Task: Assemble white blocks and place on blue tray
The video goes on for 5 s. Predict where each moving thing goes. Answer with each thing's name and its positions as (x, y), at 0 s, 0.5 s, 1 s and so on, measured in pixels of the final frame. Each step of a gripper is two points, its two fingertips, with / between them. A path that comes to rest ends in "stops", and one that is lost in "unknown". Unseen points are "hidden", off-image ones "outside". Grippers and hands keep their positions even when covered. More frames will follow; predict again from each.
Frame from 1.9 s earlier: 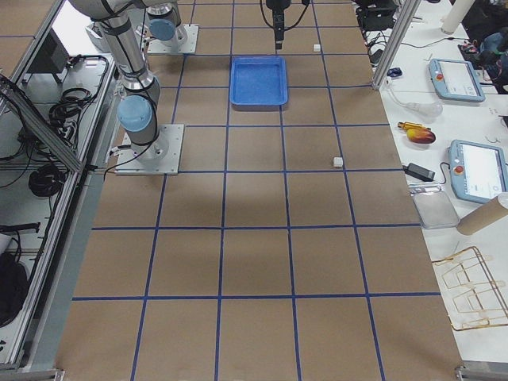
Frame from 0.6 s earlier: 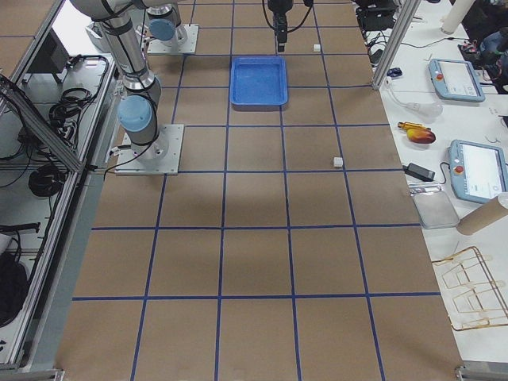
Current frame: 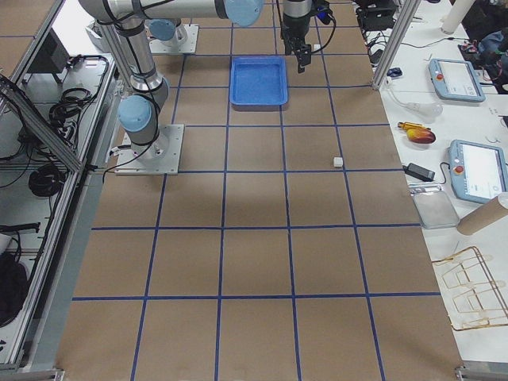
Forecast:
white block: (317, 48) hidden hidden (317, 48) (317, 48) (313, 48) (305, 47) (296, 47) (283, 55) (271, 69) (262, 80)
robot's left gripper: outside outside/(289, 1) (317, 17)/(318, 27) (323, 35)/(324, 45) (320, 45)/(321, 54) (319, 46)/(319, 54) (315, 49)/(315, 52) (304, 46)/(304, 49) (282, 54)/(282, 58) (269, 69)/(269, 73) (260, 80)/(260, 84)
robot's right gripper: (289, 56)/(301, 72) (314, 102)/(333, 116) (328, 136)/(350, 143) (329, 150)/(351, 152) (330, 158)/(352, 159) (331, 163)/(353, 166) (331, 165)/(351, 168) (328, 162)/(348, 165) (327, 162)/(346, 164) (332, 163)/(341, 163) (334, 143)/(343, 142)

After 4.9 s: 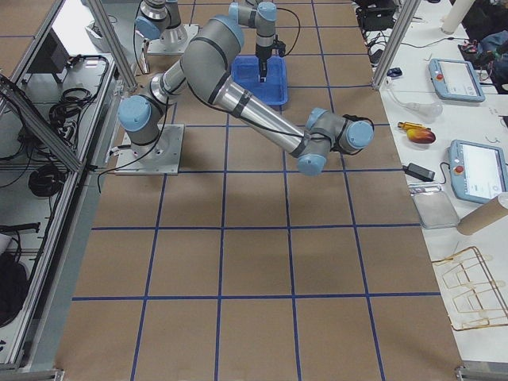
robot's left gripper: (261, 78)/(262, 82) (253, 81)/(254, 86) (255, 77)/(256, 86) (260, 67)/(262, 75) (256, 70)/(257, 73) (256, 73)/(256, 73) stops
robot's right gripper: (334, 150)/(343, 149) (317, 116)/(325, 115) (282, 96)/(290, 95) (267, 91)/(274, 91) (255, 90)/(262, 90) (248, 91)/(255, 91) (252, 87)/(259, 88) (254, 88)/(261, 88) (252, 87)/(259, 87) (252, 87)/(259, 87) (248, 86)/(264, 86)

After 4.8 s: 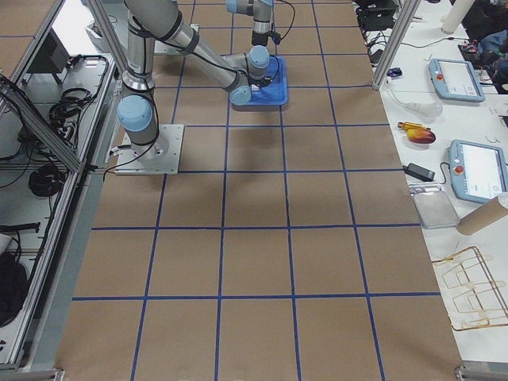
robot's right gripper: (250, 87)/(260, 87) (250, 83)/(268, 83) (254, 79)/(274, 80) (255, 61)/(275, 65) (256, 40)/(275, 47) (256, 30)/(272, 41) (258, 29)/(267, 43) (264, 28)/(269, 43) (267, 27)/(269, 43) (268, 33)/(270, 48) (272, 33)/(273, 47)

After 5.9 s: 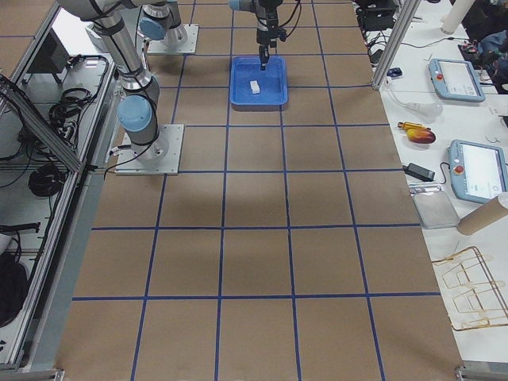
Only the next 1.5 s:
robot's left gripper: (263, 71)/(263, 71) (277, 39)/(277, 39) outside outside

